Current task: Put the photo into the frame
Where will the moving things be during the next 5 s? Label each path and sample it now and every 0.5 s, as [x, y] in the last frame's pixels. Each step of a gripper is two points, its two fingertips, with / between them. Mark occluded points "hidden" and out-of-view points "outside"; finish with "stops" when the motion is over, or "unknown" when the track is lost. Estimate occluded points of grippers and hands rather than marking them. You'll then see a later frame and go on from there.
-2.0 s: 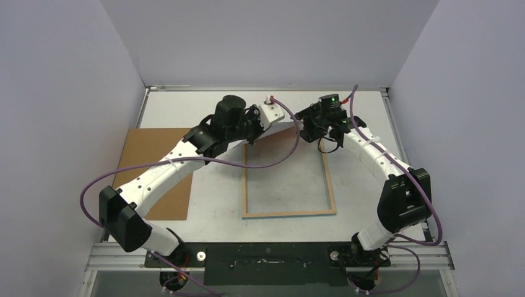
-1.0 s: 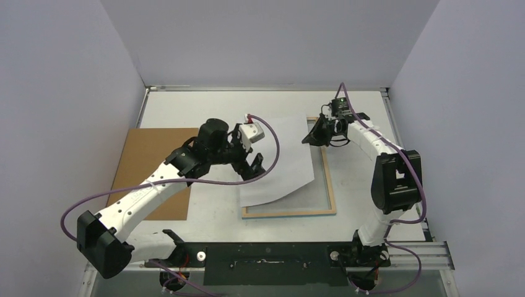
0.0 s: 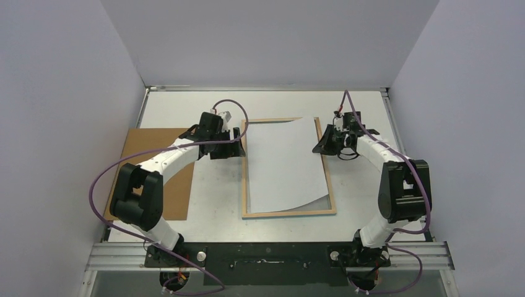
robot's left gripper: [228, 156]/[245, 154] [229, 163]/[244, 159] [230, 161]/[245, 157] [236, 160]/[249, 156] [241, 156]/[252, 152] [243, 146]/[255, 142] [203, 134]/[222, 129] [166, 158]/[183, 148] [178, 158]/[194, 149] [191, 155]/[207, 145] [180, 114]/[198, 110]
robot's right gripper: [313, 151]/[315, 151] [309, 152]/[311, 153] [314, 153]/[324, 156] [319, 153]/[339, 159] [310, 156]/[326, 162] [311, 151]/[326, 157] [303, 130]/[320, 136] [247, 141]/[262, 145] [239, 141]/[253, 147] [221, 149]/[233, 154] [214, 156]/[226, 160]

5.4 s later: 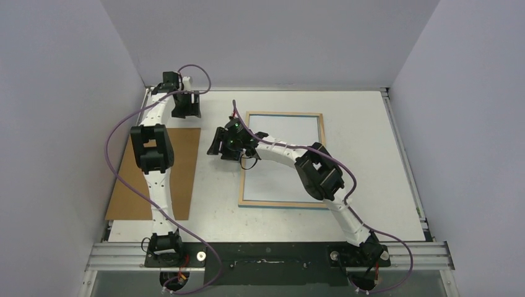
brown backing board: [157, 173] [155, 177] [153, 181] [150, 186] stops
robot's left gripper: [185, 117]/[200, 116] [192, 129]/[200, 128] [194, 135]/[202, 134] [194, 138]/[203, 136] [187, 137]/[201, 136] [187, 138]/[202, 142] [181, 137]/[196, 142] [174, 140]/[193, 140] [161, 178]/[179, 168] [149, 186]/[165, 173] [155, 191]/[169, 178]
robot's right gripper: [208, 153]/[221, 157] [200, 153]/[211, 160] [189, 158]/[199, 165] [185, 160]/[194, 167] [184, 161]/[191, 166] [185, 162]/[190, 166] [184, 162]/[189, 166] [191, 166]/[202, 171] [187, 180]/[200, 184] [179, 190]/[192, 195] [175, 189]/[186, 194]

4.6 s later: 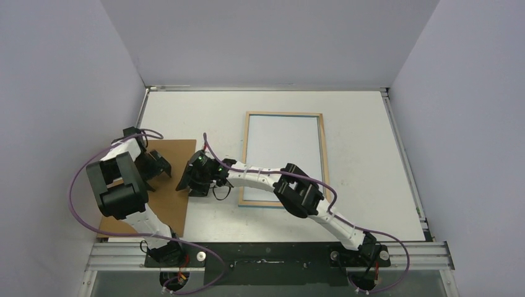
brown backing board: [149, 187] [149, 186] [149, 185] [160, 182] [172, 181] [172, 181] [172, 181] [172, 181] [174, 181] [178, 179] [184, 172]
robot's left gripper: [154, 190]/[169, 177] [155, 191]/[169, 179] [165, 188]/[177, 176] [192, 184]/[202, 173] [183, 180]/[197, 168] [146, 164]/[167, 154] [134, 166]/[157, 158] [136, 169]/[156, 159] [139, 169]/[157, 158] [148, 165]/[161, 154] [155, 154]/[167, 144]
robot's right gripper: [177, 190]/[189, 195] [176, 188]/[186, 194] [179, 184]/[186, 189] [178, 157]/[182, 161] [200, 164]/[209, 167] [197, 168]/[210, 172] [199, 175]/[215, 179] [199, 176]/[216, 181] [207, 172]/[224, 178] [203, 171]/[218, 177] [205, 169]/[219, 175]

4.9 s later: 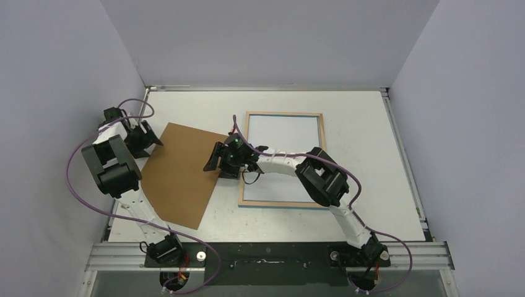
brown backing board: [182, 174] [194, 161] [225, 161] [240, 164] [245, 161] [246, 153] [247, 127] [269, 122] [306, 129] [322, 137] [324, 142]
robot's left gripper: [152, 156]/[164, 146] [164, 152]/[175, 142] [199, 157]/[209, 148] [204, 162]/[213, 151] [205, 160]/[214, 149] [197, 150]/[210, 142] [211, 107]/[230, 111] [201, 106]/[225, 106] [216, 111]/[238, 115] [222, 149]/[239, 146] [224, 156]/[240, 153]
robot's right gripper: [203, 169]/[217, 175] [212, 144]/[225, 150] [243, 141]/[255, 149] [255, 143]/[264, 151] [263, 134]/[268, 141] [268, 135]/[269, 136] [271, 107]/[272, 108] [293, 99]/[295, 100] [326, 106]/[328, 107] [325, 113]/[328, 113] [325, 110]/[327, 110]

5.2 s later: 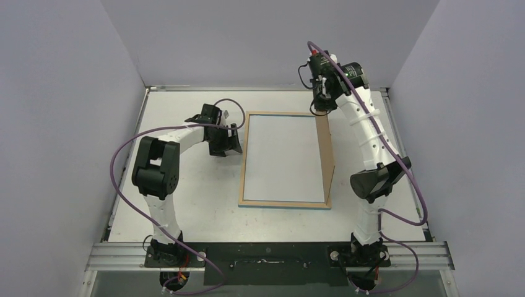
brown backing board: [325, 144] [320, 145] [315, 147] [306, 151] [295, 152] [288, 152] stops
robot's left gripper: [226, 155]/[241, 151] [226, 152]/[241, 148] [227, 152]/[241, 147] [233, 143]/[245, 133] [246, 139]/[253, 125] [247, 137]/[252, 122] [243, 142]/[251, 130] [241, 152]/[251, 144] [243, 155]/[251, 149] [243, 157]/[251, 154] [238, 147]/[248, 144]
robot's right gripper: [323, 110]/[325, 110] [315, 109]/[317, 109] [307, 110]/[309, 110] [288, 118]/[295, 116] [261, 132]/[283, 131] [268, 106]/[289, 112] [289, 124]/[310, 130] [320, 153]/[341, 161] [311, 156]/[330, 164] stops

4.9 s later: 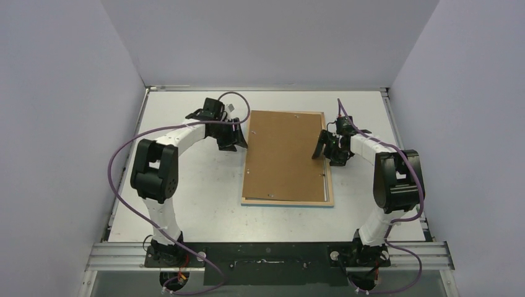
robot's left gripper: [237, 150]/[247, 146] [244, 151]/[252, 147] [245, 153]/[253, 149] [246, 154]/[254, 150] [246, 154]/[254, 150] [246, 154]/[253, 151] [239, 153]/[253, 149] [233, 173]/[246, 170] stops
robot's right gripper: [313, 157]/[329, 164] [314, 158]/[327, 164] [313, 158]/[326, 164] [313, 158]/[326, 164] [313, 158]/[326, 164] [313, 158]/[326, 164] [312, 152]/[330, 159] [306, 167]/[324, 177] [305, 167]/[322, 177] [299, 158]/[316, 164] [304, 137]/[321, 144]

